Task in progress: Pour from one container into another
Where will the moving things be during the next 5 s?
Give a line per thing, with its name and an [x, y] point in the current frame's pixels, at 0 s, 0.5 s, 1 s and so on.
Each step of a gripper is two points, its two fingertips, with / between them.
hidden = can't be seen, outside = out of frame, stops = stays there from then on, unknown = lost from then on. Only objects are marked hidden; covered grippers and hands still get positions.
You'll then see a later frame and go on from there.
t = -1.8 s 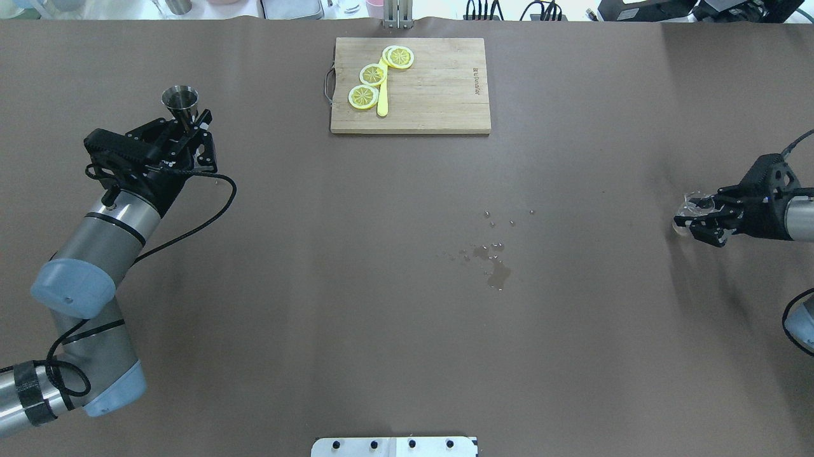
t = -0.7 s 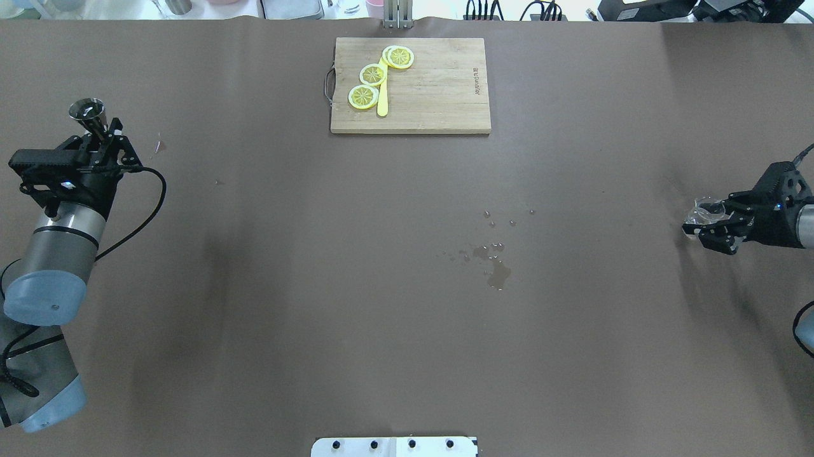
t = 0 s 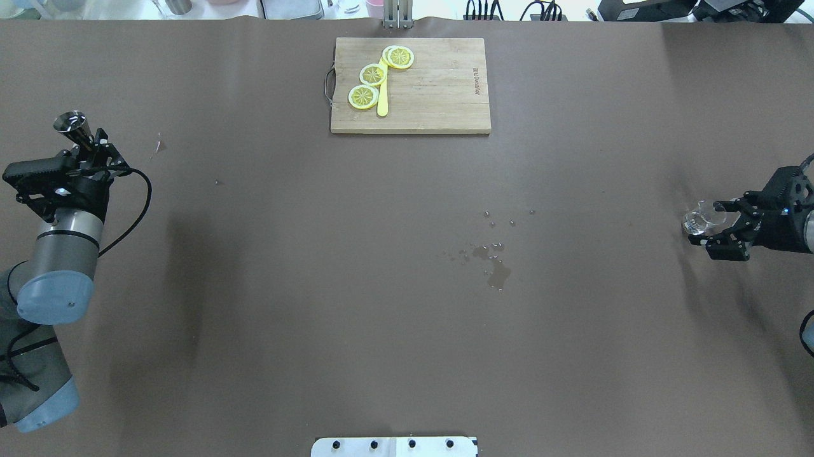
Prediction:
steel jigger: [89, 138] [84, 142] [78, 148] [78, 153] [79, 158] [79, 161] [80, 164] [84, 170] stops
robot's left gripper: [93, 133]/[104, 132] [87, 135]/[97, 133] [77, 143]/[87, 140] [74, 149]/[84, 146] [77, 153]/[87, 149] [78, 154]/[88, 150] [76, 156]/[86, 152] [75, 157]/[90, 151] [72, 158]/[96, 149] [64, 165]/[108, 148] [64, 164]/[109, 147]
robot's right gripper: [688, 237]/[710, 206] [714, 250]/[737, 218] [774, 258]/[797, 232] [812, 261]/outside outside outside outside outside outside outside outside

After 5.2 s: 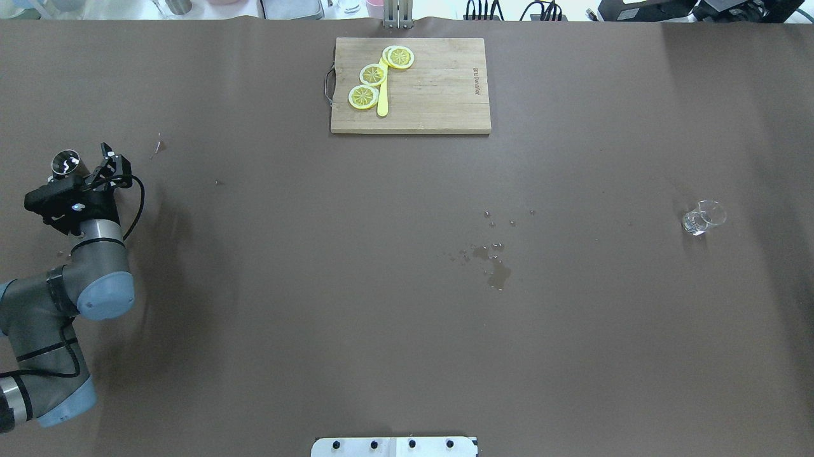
robot's left gripper: [61, 164]/[106, 147] [51, 167]/[98, 149] [37, 170]/[87, 153] [26, 172]/[78, 153] [24, 165]/[80, 147] [52, 156]/[110, 143] [114, 157]/[170, 151] [186, 169]/[240, 175] [193, 161]/[241, 181] [136, 124]/[181, 154] [25, 82]/[65, 113]

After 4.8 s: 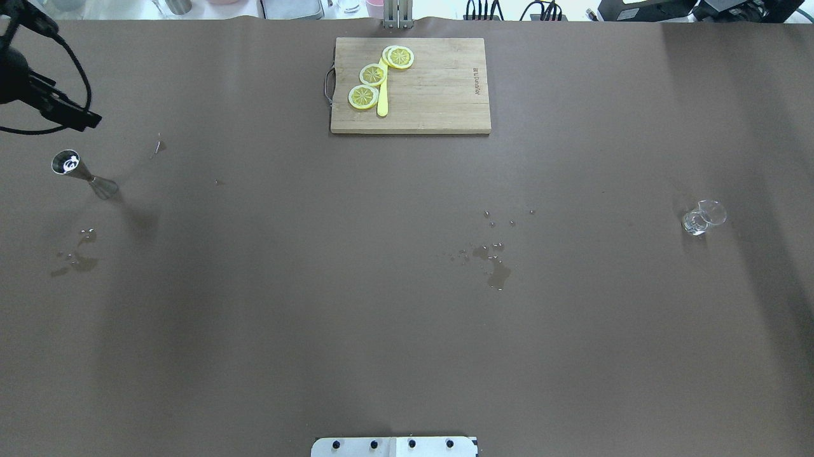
robot's left gripper: [59, 91]/[102, 123] outside outside outside outside outside outside outside outside outside outside

